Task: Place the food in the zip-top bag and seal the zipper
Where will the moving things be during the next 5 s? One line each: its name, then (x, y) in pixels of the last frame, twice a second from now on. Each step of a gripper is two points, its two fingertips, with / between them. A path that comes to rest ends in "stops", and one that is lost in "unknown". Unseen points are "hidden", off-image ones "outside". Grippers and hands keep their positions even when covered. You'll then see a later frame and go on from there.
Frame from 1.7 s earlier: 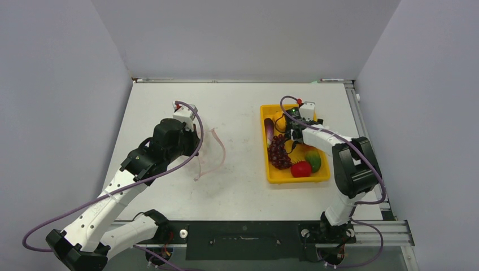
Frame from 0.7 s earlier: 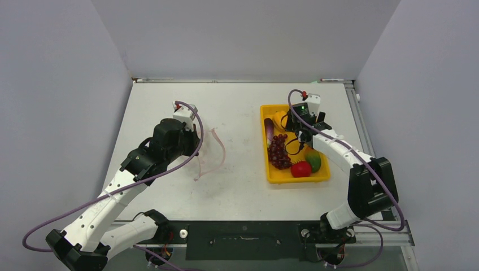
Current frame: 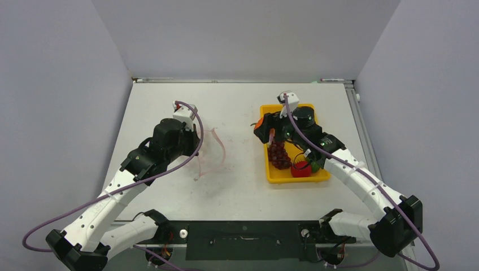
clear zip-top bag: (201, 151) (201, 151) (201, 151) (201, 151) (201, 151) (201, 151) (201, 151) (201, 151) (201, 151) (203, 149) (210, 147)
orange bell pepper: (262, 126) (239, 139) (222, 148) (212, 153) (209, 157) (201, 158) (193, 155) (193, 155) (193, 155) (195, 154) (204, 154)
robot's right gripper: (256, 131)/(272, 125) (236, 147)/(248, 135) (215, 161)/(225, 147) (207, 160)/(220, 146) (202, 161)/(216, 146) (201, 160)/(218, 144) (210, 148)/(231, 134) (217, 148)/(235, 139) (218, 149)/(225, 146) (221, 144)/(223, 144) (231, 140)/(233, 139)

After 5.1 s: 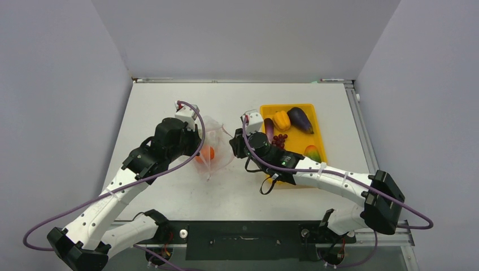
red tomato: (301, 169) (301, 169) (301, 169) (301, 169) (301, 169) (301, 169) (301, 169) (300, 169) (299, 166) (288, 149) (264, 138)
robot's right gripper: (230, 141)/(234, 140) (241, 133)/(254, 129) (259, 127)/(282, 123) (278, 134)/(301, 134) (289, 147)/(312, 152) (292, 159)/(314, 164) (292, 168)/(314, 172) (291, 168)/(312, 172) (292, 165)/(310, 168) (283, 148)/(302, 149) (260, 142)/(277, 138)

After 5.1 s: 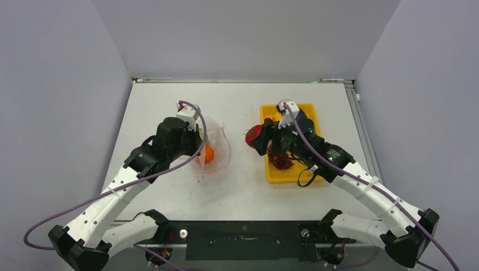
red tomato: (255, 137) (225, 148) (215, 151) (215, 155) (211, 158) stops
robot's right gripper: (252, 142)/(268, 136) (222, 155)/(236, 144) (211, 157)/(225, 146) (209, 153)/(227, 142) (213, 150)/(234, 137) (234, 140)/(258, 130) (272, 137)/(297, 133) (290, 144)/(314, 144) (296, 150)/(319, 151) (300, 151)/(323, 153) (302, 154)/(320, 156)

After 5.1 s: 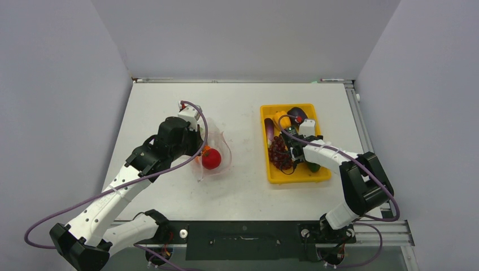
green and orange mango: (311, 159) (309, 158) (291, 146) (270, 139) (241, 149) (223, 157) (217, 157) (214, 156) (213, 158) stops
robot's right gripper: (304, 154)/(319, 155) (301, 151)/(317, 153) (293, 137)/(308, 140) (264, 135)/(277, 133) (238, 147)/(248, 141) (216, 158)/(224, 150) (212, 157)/(222, 150) (206, 152)/(223, 145) (211, 151)/(228, 143) (225, 162)/(240, 157) (226, 165)/(236, 163)

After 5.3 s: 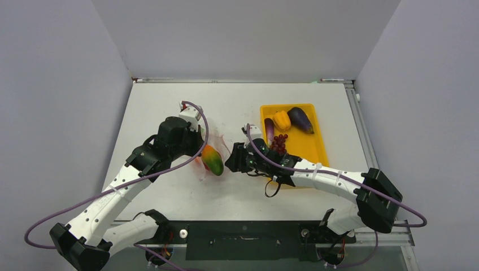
clear zip-top bag: (210, 150) (210, 149) (211, 147) (216, 147) (224, 152) (233, 155) (233, 156) (232, 157) (231, 158) (230, 156) (223, 153)
orange bell pepper: (204, 156) (205, 155) (207, 154) hidden (237, 160) (251, 164) (249, 172) (243, 170) (236, 168) (242, 173) (236, 174)
red tomato: (212, 160) (213, 157) (213, 154) (222, 155) (235, 163) (242, 169) (238, 176) (234, 175) (232, 172) (231, 173) (223, 171)
green and orange mango: (213, 160) (213, 158) (214, 156) (211, 152) (218, 159) (227, 163) (231, 159) (232, 159) (232, 160) (232, 164) (223, 165)
pale green vegetable: (198, 138) (198, 138) (198, 138) (209, 152) (224, 155) (239, 150) (239, 160) (234, 156) (228, 152) (234, 158) (229, 158)
robot's left gripper: (204, 143)/(205, 143) (204, 143)/(204, 143) (202, 142)/(203, 142) (197, 137)/(198, 137) (204, 142)/(205, 143) (213, 138)/(214, 138) (212, 138)/(213, 139) (211, 127)/(212, 127) (216, 149)/(217, 149) (209, 129)/(210, 129) (202, 132)/(203, 132)
robot's right gripper: (226, 164)/(233, 163) (226, 162)/(228, 162) (227, 154)/(228, 154) (230, 138)/(232, 137) (234, 135)/(236, 135) (235, 134)/(237, 133) (238, 137)/(240, 136) (236, 130)/(238, 129) (238, 151)/(240, 150) (238, 131)/(240, 130) (238, 136)/(240, 135)

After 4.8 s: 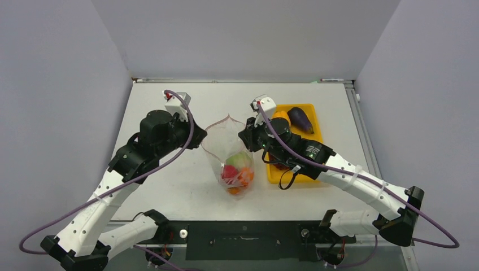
clear zip-top bag: (230, 155) (213, 149) (204, 147) (207, 151) stops
orange bell pepper: (245, 177) (218, 167) (203, 161) (209, 162) stops
red tomato: (231, 174) (209, 165) (196, 161) (199, 164) stops
green and orange mango: (233, 167) (204, 161) (187, 158) (189, 160) stops
pale green vegetable: (239, 162) (212, 150) (196, 144) (200, 149) stops
robot's left gripper: (205, 132)/(206, 132) (194, 125)/(195, 125) (199, 132)/(200, 133) (203, 136)/(204, 137) stops
robot's right gripper: (239, 134)/(241, 133) (234, 134)/(236, 133) (230, 141)/(232, 140) (233, 143)/(237, 141) (234, 140)/(248, 135) (255, 127)/(273, 123) (266, 121)/(288, 119) (274, 121)/(296, 121) (274, 120)/(294, 120) (273, 118)/(292, 117) (273, 118)/(289, 117)

